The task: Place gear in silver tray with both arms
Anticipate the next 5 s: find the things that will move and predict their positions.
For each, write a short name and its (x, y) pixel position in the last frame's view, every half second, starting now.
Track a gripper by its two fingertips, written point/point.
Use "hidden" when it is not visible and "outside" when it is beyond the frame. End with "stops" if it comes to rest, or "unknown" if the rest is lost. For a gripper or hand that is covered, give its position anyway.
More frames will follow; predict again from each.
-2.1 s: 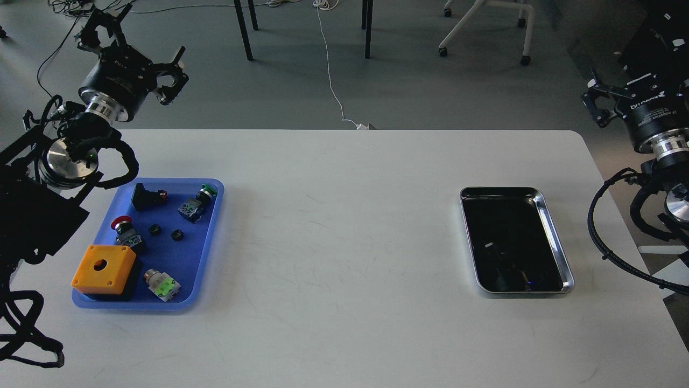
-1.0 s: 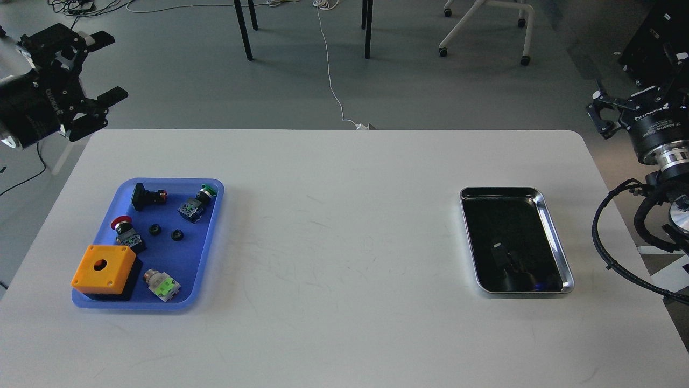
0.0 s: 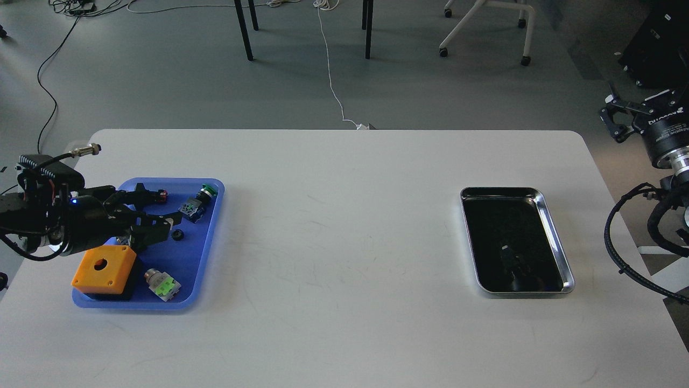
small black gear: (177, 234) (177, 234) (177, 234) (177, 234) (177, 234) (177, 234) (181, 234) (219, 214) (275, 188) (383, 217) (394, 242)
robot's left gripper: (181, 212)/(150, 195) (190, 237)/(166, 221) (186, 239)/(167, 225) (188, 238)/(173, 227) (186, 239)/(174, 230) (179, 237)/(168, 229) (186, 239)/(178, 233) (179, 225)/(172, 220) (273, 186)/(268, 181) (393, 220)/(389, 214) (401, 243)/(396, 236)
robot's right gripper: (681, 50)/(616, 79) (680, 52)/(615, 81) (677, 57)/(614, 85) (664, 55)/(602, 85) (663, 56)/(600, 86) (669, 56)/(606, 86) (670, 65)/(607, 94) (678, 65)/(615, 95) outside/(640, 101) outside/(688, 138) outside

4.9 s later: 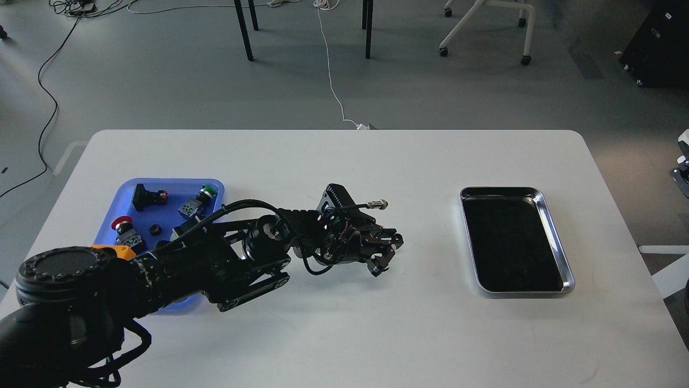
small black gear: (395, 240) (390, 251) (390, 251) (390, 251) (390, 251) (390, 251) (390, 251) (390, 251) (391, 252) (400, 225) (430, 194)
robot's left gripper: (405, 242)/(400, 235) (402, 261)/(390, 241) (375, 180)/(346, 157) outside/(213, 46) outside/(155, 49) (107, 5)/(151, 53) (103, 7)/(147, 56) (101, 12)/(144, 60) (99, 18)/(142, 66) (106, 26)/(146, 73) (102, 25)/(142, 72)
robot's right gripper: outside outside outside/(688, 132) outside/(621, 29) (362, 109)/(390, 125) (355, 257)/(380, 235) (369, 256)/(388, 234) (384, 258)/(397, 240) (388, 257)/(396, 246) (391, 252)/(394, 248) (439, 194)/(442, 190)

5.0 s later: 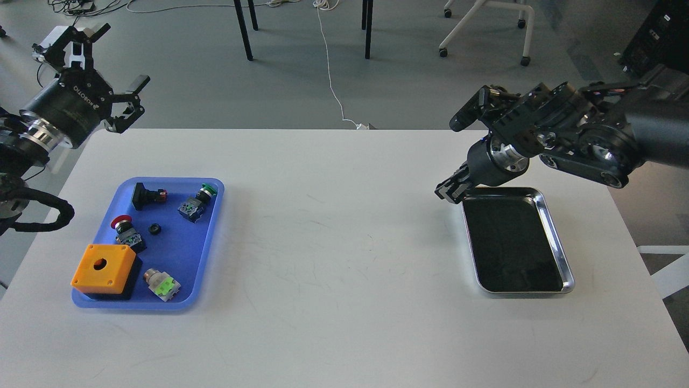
small black gear: (442, 191) (533, 251) (512, 254) stops
robot's left gripper: (102, 24)/(142, 72) (107, 27)/(146, 75) (115, 27)/(152, 75) (123, 36)/(150, 84) (128, 62)/(132, 103) (179, 199)/(147, 182) (180, 230)/(160, 212) (173, 233)/(155, 218) (169, 230)/(155, 217) (174, 224)/(160, 211) (163, 227)/(149, 211)
robot's right gripper: (454, 193)/(458, 189) (529, 256)/(533, 253) (510, 267)/(526, 253) (499, 186)/(530, 172) (488, 88)/(514, 99) (519, 36)/(510, 76) (541, 57)/(514, 97) stops

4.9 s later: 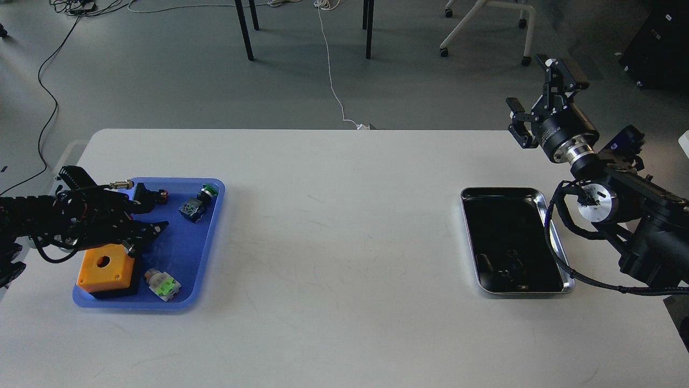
small black gear: (155, 230) (155, 230) (155, 230) (155, 230) hidden (155, 230) (155, 230) (155, 230) (155, 230) (155, 229) (158, 215)
robot's left gripper: (168, 224)/(154, 209) (155, 232)/(142, 216) (155, 232)/(142, 216) (155, 232)/(142, 216) (181, 226)/(162, 199) (178, 233)/(163, 210) (167, 228)/(156, 212) (162, 234)/(151, 218) (166, 235)/(158, 221) (164, 232)/(159, 224) (167, 219)/(162, 212)

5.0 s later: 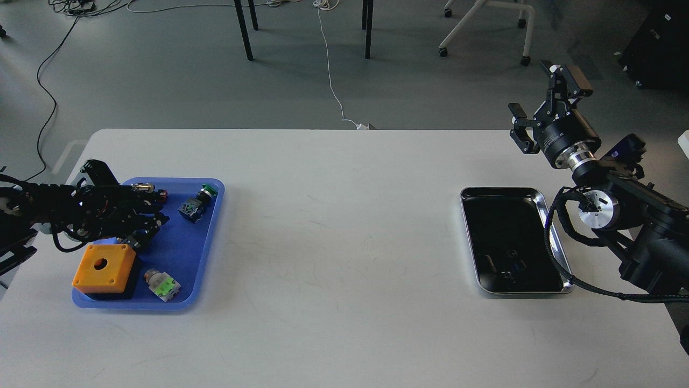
small black gear: (158, 218) (219, 205) (307, 211) (393, 233) (391, 252) (385, 252) (379, 251) stops
robot's left gripper: (167, 221)/(162, 214) (183, 170)/(178, 162) (319, 199)/(317, 190) (402, 232)/(399, 223) (404, 263)/(400, 249) (413, 245)/(396, 216) (368, 74)/(347, 94) outside/(230, 25) outside/(196, 36) outside/(190, 41) outside/(191, 43)
robot's right gripper: (543, 63)/(514, 102) (544, 62)/(515, 101) (608, 80)/(575, 121) (660, 107)/(628, 151) (655, 105)/(622, 149) (656, 58)/(619, 107) (536, 32)/(529, 79) (379, 132)/(410, 136) (349, 218)/(374, 193) (375, 241)/(392, 222) (365, 251)/(381, 233)

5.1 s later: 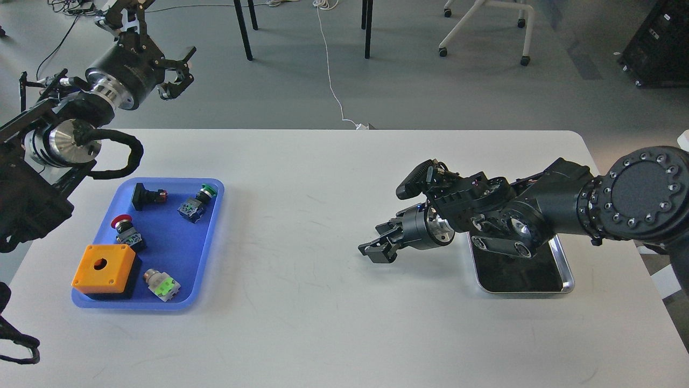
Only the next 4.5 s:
small black gear: (379, 251) (379, 251) (377, 253) (388, 246) (436, 216) (496, 212) (506, 225) stops
robot's left gripper: outside/(189, 44) outside/(179, 45) (135, 0)/(174, 47) (130, 3)/(169, 50) (123, 2)/(163, 48) (125, 2)/(164, 49) (126, 4)/(165, 51) outside/(166, 46) outside/(199, 33) (194, 8)/(236, 47)
robot's right gripper: (364, 251)/(380, 233) (367, 256)/(381, 240) (370, 257)/(380, 245) (376, 256)/(379, 252) (373, 209)/(376, 205) (491, 211)/(494, 207) (499, 234)/(517, 210) (470, 129)/(503, 111) outside/(488, 15) outside/(513, 4)

